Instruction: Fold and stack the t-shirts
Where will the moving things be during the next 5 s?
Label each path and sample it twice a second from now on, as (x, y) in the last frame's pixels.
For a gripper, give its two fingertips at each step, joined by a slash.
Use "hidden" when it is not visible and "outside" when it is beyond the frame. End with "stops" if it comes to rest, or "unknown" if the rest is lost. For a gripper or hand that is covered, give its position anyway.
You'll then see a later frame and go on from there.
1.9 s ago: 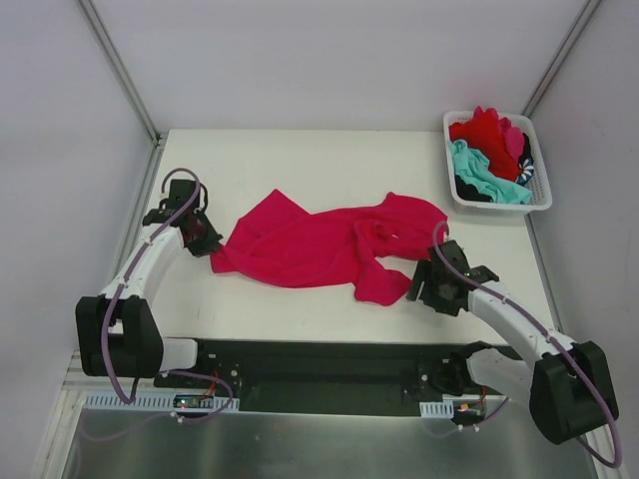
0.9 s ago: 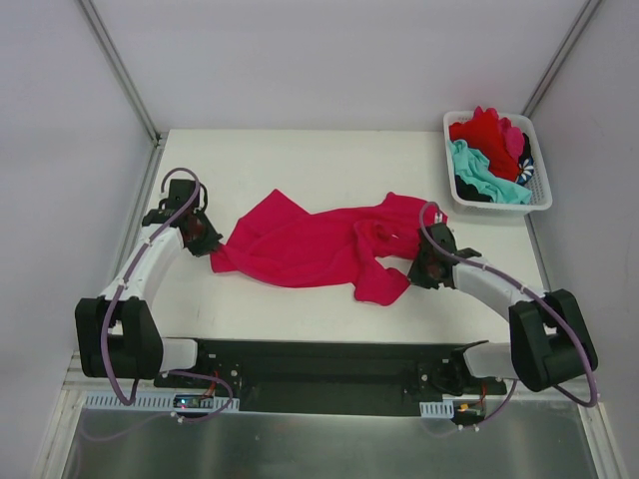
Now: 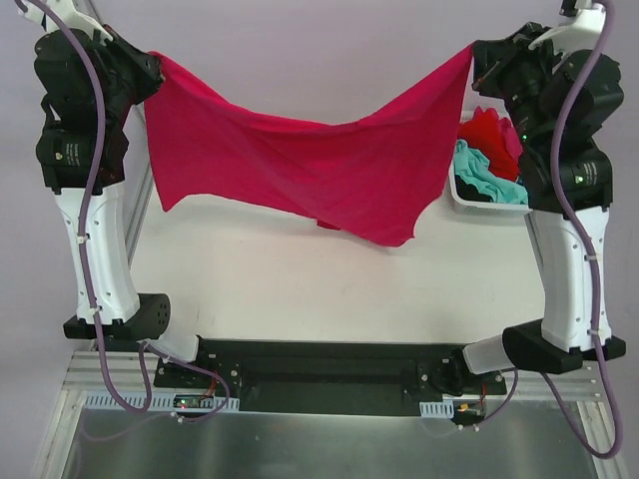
crimson t-shirt: (313, 154) (296, 156) (304, 161) (303, 160) (305, 165) (310, 181) (307, 179) (312, 140) (324, 136) (321, 160) (318, 133)
robot's left gripper: (154, 58)/(155, 58) (142, 67)/(143, 66) (174, 85)/(175, 85) (165, 97)/(165, 97) (152, 84)/(153, 84) (176, 146)/(177, 145) (174, 139)/(175, 138) (150, 67)/(150, 66) (148, 69)/(149, 69) (161, 105)/(161, 104) (179, 34)/(179, 34)
robot's right gripper: (480, 42)/(480, 42) (479, 36)/(479, 36) (462, 64)/(462, 64) (467, 61)/(467, 61) (502, 53)/(502, 53) (473, 111)/(473, 111) (472, 109)/(472, 109) (498, 17)/(498, 17) outside (494, 55)/(494, 55) (467, 17)/(467, 17)

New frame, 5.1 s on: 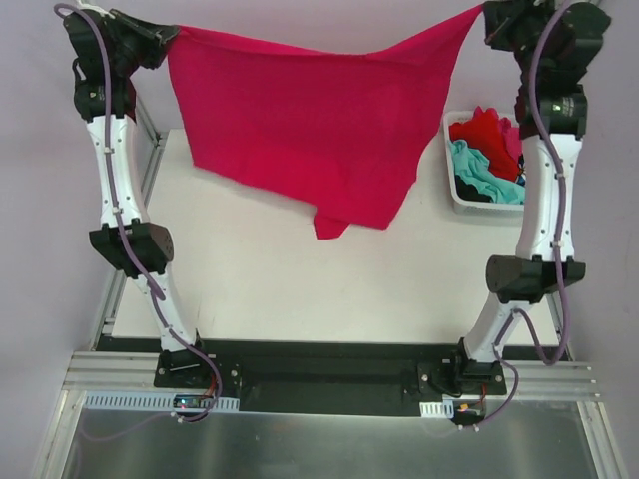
crimson t-shirt: (318, 120) (337, 128) (331, 213) (324, 233) (321, 237) (321, 237) (321, 237) (319, 234) (312, 228) stops
robot's left gripper: (172, 25)/(172, 24) (157, 74)/(158, 73) (215, 245)/(215, 245) (211, 288)/(212, 288) (156, 283)/(180, 248) (200, 246)/(223, 220) (198, 217)/(217, 194) (196, 197)/(213, 176) (198, 171)/(213, 150) (184, 131)/(206, 107) (299, 309)/(314, 303)
robot's right gripper: (488, 2)/(488, 2) (508, 82)/(508, 82) (438, 270)/(438, 270) (432, 307)/(432, 308) (440, 284)/(472, 300) (388, 227)/(417, 238) (364, 193)/(389, 202) (363, 196)/(389, 206) (367, 196)/(392, 207) (370, 192)/(399, 201) (394, 276)/(423, 286)

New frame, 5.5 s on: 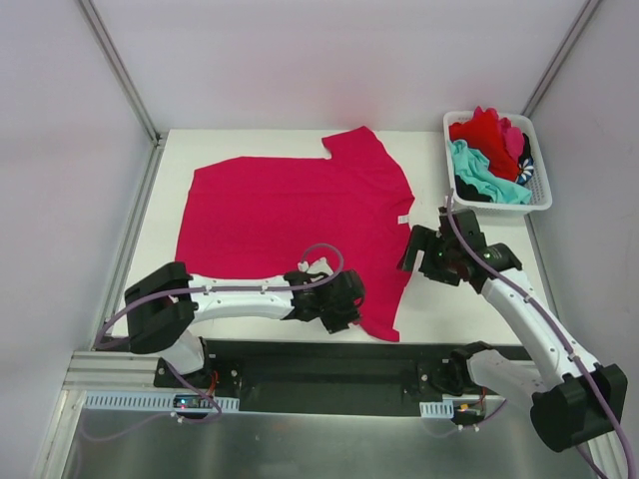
robot's left gripper: (348, 323)/(358, 318) (346, 318)/(352, 314) (345, 321)/(351, 318) (353, 317)/(354, 317) (330, 324)/(330, 323) (298, 328)/(334, 321) (209, 250)/(234, 222) (197, 231)/(215, 203) (182, 190)/(206, 169) (191, 181)/(214, 162) (202, 195)/(224, 177)
robot's right gripper: (400, 266)/(430, 275) (405, 270)/(436, 279) (401, 291)/(431, 301) (396, 294)/(425, 303) (397, 294)/(426, 303) (394, 291)/(424, 301) (363, 232)/(391, 243) (365, 209)/(393, 218) (356, 154)/(384, 162) (350, 171)/(375, 180) (355, 190)/(380, 198)

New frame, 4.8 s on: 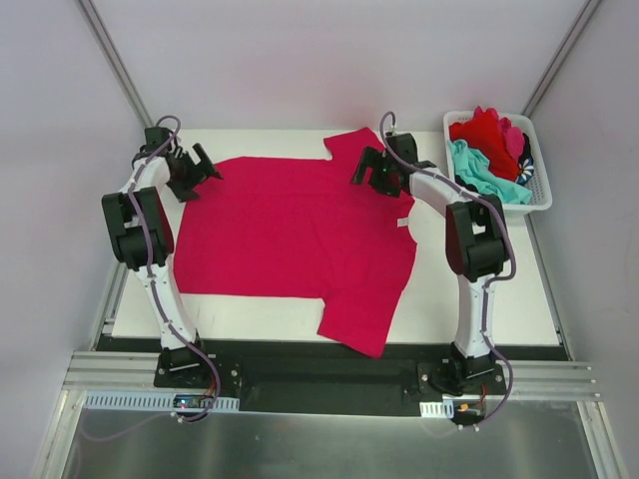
crimson t-shirt: (310, 231) (310, 231) (312, 230) (315, 225) (318, 219) (320, 215) (320, 212) stops
robot's left gripper: (200, 195)/(222, 176) (202, 192)/(223, 174) (206, 195)/(228, 177) (211, 192)/(232, 174) (216, 182)/(235, 163) (222, 169)/(240, 149) (197, 132)/(220, 111) (194, 271)/(204, 247) (179, 257)/(188, 239) (183, 258)/(191, 244) (189, 259)/(197, 248)
robot's right gripper: (352, 181)/(378, 190) (358, 190)/(383, 199) (362, 190)/(387, 199) (367, 186)/(392, 195) (369, 173)/(393, 182) (373, 156)/(395, 166) (390, 112)/(415, 121) (398, 272)/(423, 290) (399, 264)/(424, 283) (394, 265)/(420, 283) (392, 268)/(419, 286)

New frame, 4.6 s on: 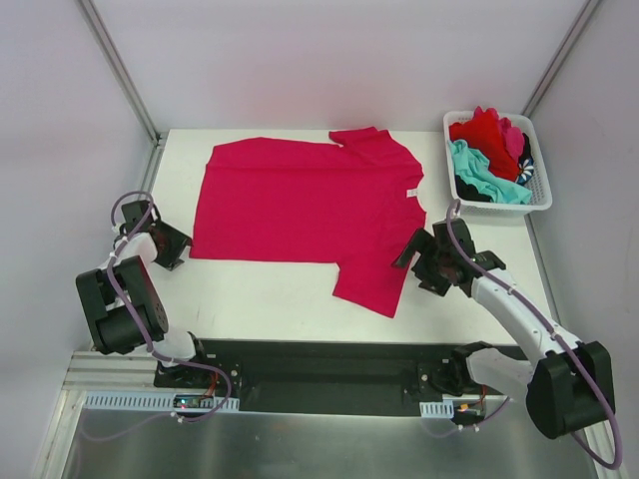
robot's right gripper: (393, 265)/(420, 283) (392, 267)/(419, 286) (393, 268)/(420, 287) (392, 271)/(418, 290) (389, 292)/(412, 305) (390, 308)/(402, 316) (389, 312)/(398, 317) (393, 316)/(393, 316) (394, 283)/(394, 283) (403, 267)/(403, 267) (404, 263)/(404, 263)

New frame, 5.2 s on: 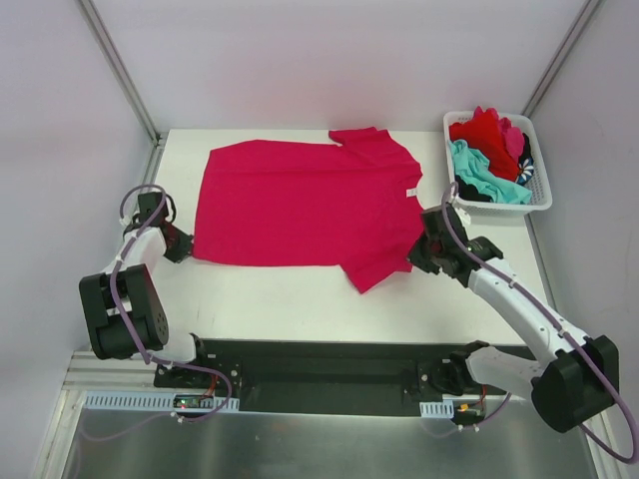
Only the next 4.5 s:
crimson t-shirt: (316, 205) (315, 194) (315, 189) stops
robot's left gripper: (189, 253)/(189, 252) (182, 228)/(182, 227) (185, 214)/(185, 213) (183, 213)/(184, 213) (182, 207)/(183, 207) (185, 203)/(186, 202) stops
robot's right gripper: (409, 258)/(409, 258) (428, 219)/(428, 219) (429, 206)/(429, 206) (428, 200)/(428, 200) (427, 195)/(427, 195) (425, 189)/(425, 189) (422, 188)/(422, 188) (420, 182)/(420, 182) stops

